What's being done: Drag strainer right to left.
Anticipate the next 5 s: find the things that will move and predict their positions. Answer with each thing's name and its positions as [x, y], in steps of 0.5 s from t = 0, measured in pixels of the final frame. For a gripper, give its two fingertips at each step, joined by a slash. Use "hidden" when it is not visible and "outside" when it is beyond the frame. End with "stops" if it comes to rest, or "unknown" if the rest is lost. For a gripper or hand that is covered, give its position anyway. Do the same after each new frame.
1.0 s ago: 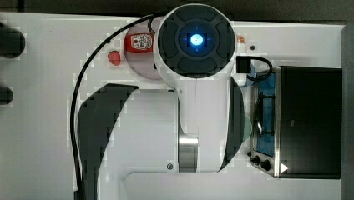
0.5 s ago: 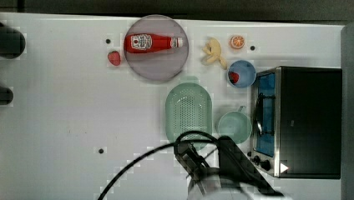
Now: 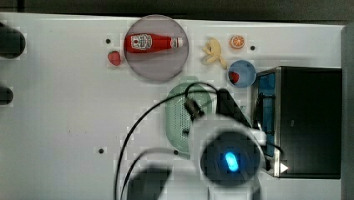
green oval strainer: [189, 116] [189, 116] [188, 116] [186, 117] [176, 118] [161, 119] [145, 120] [121, 120] [101, 119] [82, 116] [75, 115]
gripper: [213, 143]/[194, 113] [191, 136]/[184, 113] [183, 132]/[179, 109] [176, 131]/[174, 109] [167, 136]/[165, 113] [152, 138]/[151, 116] [128, 136]/[129, 114] [101, 133]/[102, 111] [86, 133]/[87, 111] [67, 129]/[69, 106] [60, 128]/[61, 105]

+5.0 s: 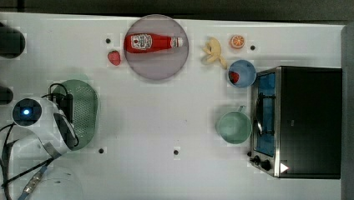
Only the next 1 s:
gripper: [60, 128]/[61, 105] [76, 140]/[75, 117] [108, 110]/[95, 80]

